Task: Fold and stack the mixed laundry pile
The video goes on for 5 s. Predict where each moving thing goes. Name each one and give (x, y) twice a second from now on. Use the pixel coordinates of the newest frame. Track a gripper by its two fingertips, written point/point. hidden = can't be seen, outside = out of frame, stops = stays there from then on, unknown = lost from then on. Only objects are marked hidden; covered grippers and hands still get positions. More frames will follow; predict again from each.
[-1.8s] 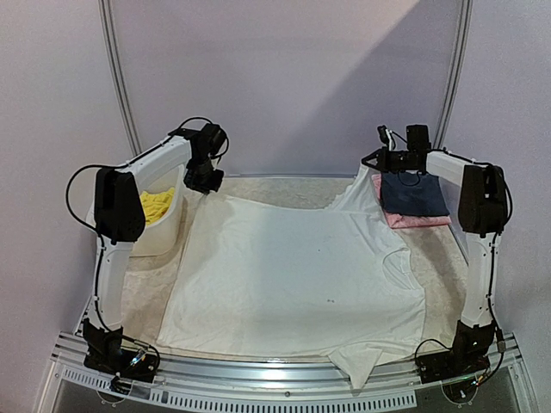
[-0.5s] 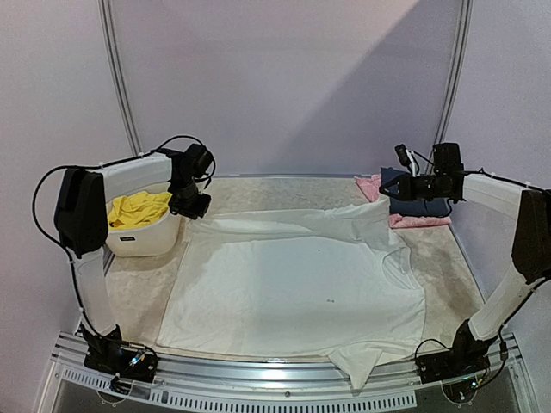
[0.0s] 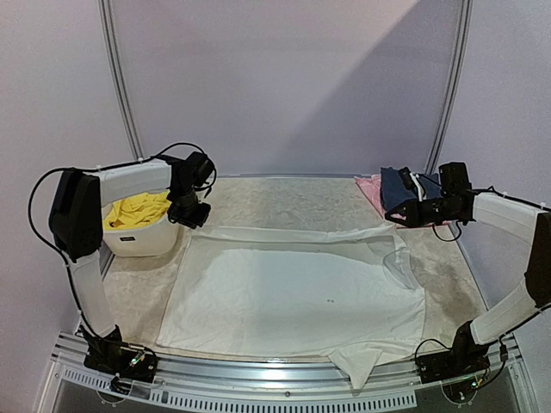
robot's left gripper: (195, 227)/(195, 227) (192, 239)/(192, 239) (191, 247)/(191, 247) (191, 252)/(191, 252) (186, 257)/(188, 258) (174, 256)/(181, 260) (194, 236)/(205, 241) (186, 263)/(197, 269) (180, 271)/(190, 277) stops
robot's right gripper: (386, 216)/(386, 216) (388, 227)/(388, 227) (388, 238)/(388, 238) (388, 243)/(389, 243) (387, 252)/(388, 252) (386, 273)/(388, 270) (376, 232)/(380, 227) (354, 238)/(359, 232) (355, 245)/(359, 239) (351, 248)/(354, 243) (351, 247)/(352, 246)

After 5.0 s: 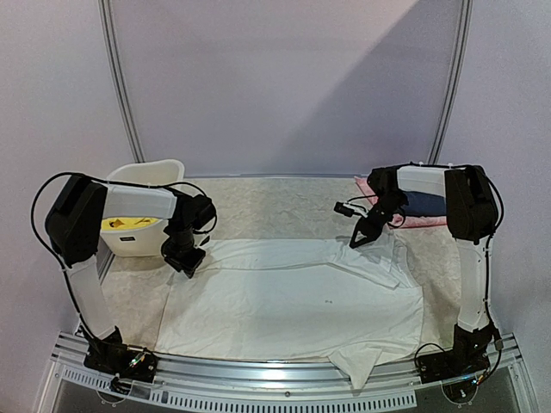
robot's left gripper: (181, 271)/(191, 277) (181, 271)/(191, 276) (181, 270)/(191, 276) (191, 240)/(202, 246) (189, 246)/(200, 252) (189, 247)/(200, 253) (188, 250)/(199, 256) stops
robot's right gripper: (351, 247)/(352, 245) (349, 257)/(349, 257) (339, 264)/(340, 257) (370, 277)/(370, 264) (353, 286)/(348, 275) (352, 288)/(348, 279) (353, 287)/(350, 279) (351, 284)/(350, 283) (344, 291)/(341, 280) (345, 293)/(343, 285) (345, 286)/(345, 284)

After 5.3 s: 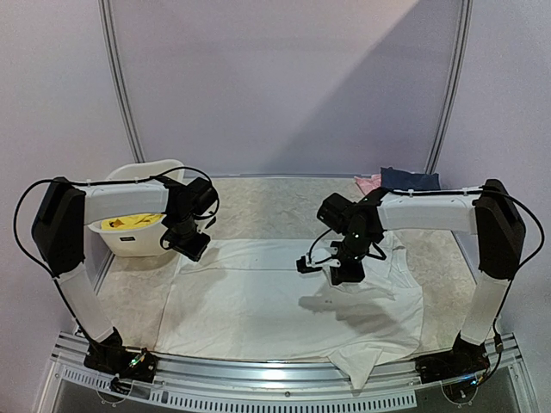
robot's left gripper: (188, 254)/(199, 260) (188, 255)/(198, 261) (201, 234)/(212, 239) (204, 240)/(214, 245) (203, 242)/(213, 248) (200, 242)/(211, 248) (194, 221)/(206, 225) (187, 229)/(199, 234) (187, 238)/(197, 244) (189, 239)/(199, 244) (192, 234)/(203, 240)
robot's right gripper: (334, 284)/(334, 283) (328, 295)/(327, 284) (368, 223)/(374, 214) (383, 236)/(390, 230) (386, 236)/(393, 230) (390, 234)/(391, 233) (397, 235)/(397, 235) stops

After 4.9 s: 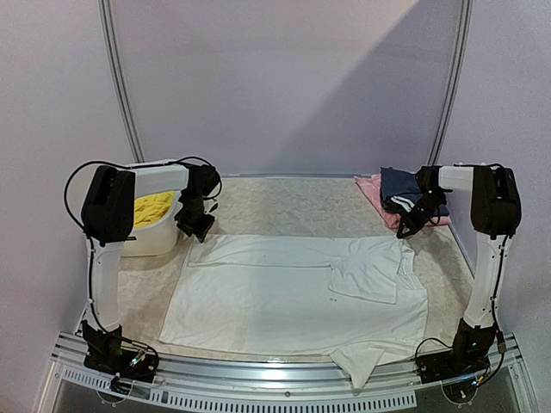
white T-shirt: (298, 297) (298, 297) (298, 297) (296, 296) (298, 293) (301, 281) (305, 262) (307, 233) (312, 212) (315, 211) (330, 233)
robot's left gripper: (191, 235)/(202, 241) (198, 228)/(209, 232) (195, 233)/(206, 238) (197, 237)/(198, 237) (199, 228)/(199, 228) (203, 212)/(203, 212) (199, 190)/(199, 190) (190, 174)/(190, 174) (182, 152)/(182, 152) (160, 141)/(160, 141) (152, 143)/(152, 143)
robot's right gripper: (400, 237)/(401, 237) (402, 239)/(403, 238) (402, 239)/(403, 239) (402, 239)/(403, 239) (405, 230)/(406, 230) (411, 213)/(412, 213) (425, 193)/(426, 192) (437, 163)/(437, 163) (452, 141)/(453, 140) (479, 124)/(480, 123) (523, 119)/(524, 117)

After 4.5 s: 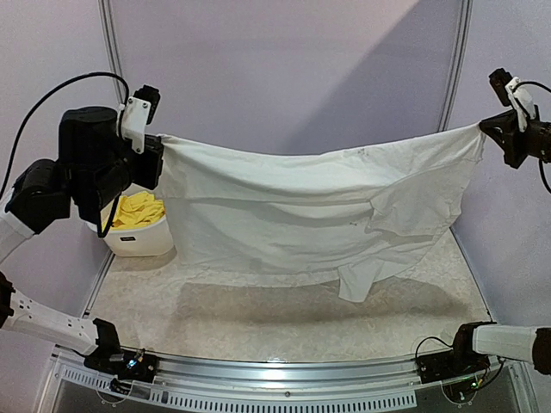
white T-shirt: (315, 212) (332, 234) (338, 248) (315, 239) (306, 196) (316, 181) (327, 242) (308, 296) (307, 290) (305, 281) (298, 273)
robot's left gripper: (159, 141)/(159, 141) (153, 143)/(153, 143) (161, 117)/(162, 117) (183, 176)/(183, 176) (167, 131)/(167, 131) (134, 95)/(134, 95) (141, 94)/(141, 94) (206, 234)/(206, 234) (203, 225)/(203, 225) (201, 215)/(201, 215) (197, 209)/(197, 209)
robot's right gripper: (481, 124)/(482, 123) (526, 118)/(526, 117) (511, 110)/(512, 109) (440, 175)/(441, 174) (448, 117)/(449, 117) (511, 71)/(512, 70) (498, 89)/(499, 88) (410, 218)/(410, 218) (402, 206)/(403, 206) (400, 203)/(400, 203) (394, 206)/(395, 206)

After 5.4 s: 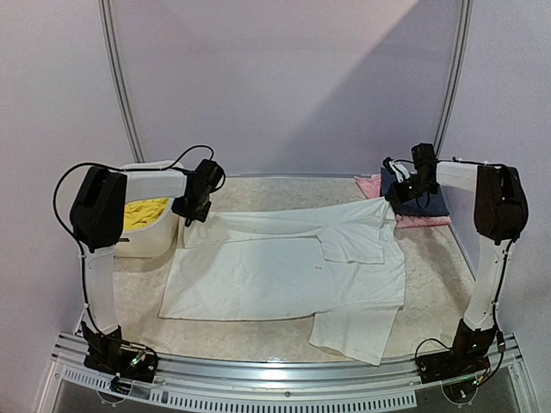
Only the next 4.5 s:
robot's left gripper: (186, 213)/(186, 213) (184, 209)/(192, 213) (194, 197)/(204, 204) (192, 231)/(198, 240) (191, 237)/(195, 244) (192, 245)/(194, 249) (188, 240)/(191, 245) (191, 244)/(194, 248) (190, 241)/(192, 245) (191, 243)/(191, 243)
robot's right gripper: (387, 198)/(388, 198) (381, 199)/(388, 197) (393, 189)/(403, 184) (390, 268)/(395, 259) (391, 273)/(396, 263) stops

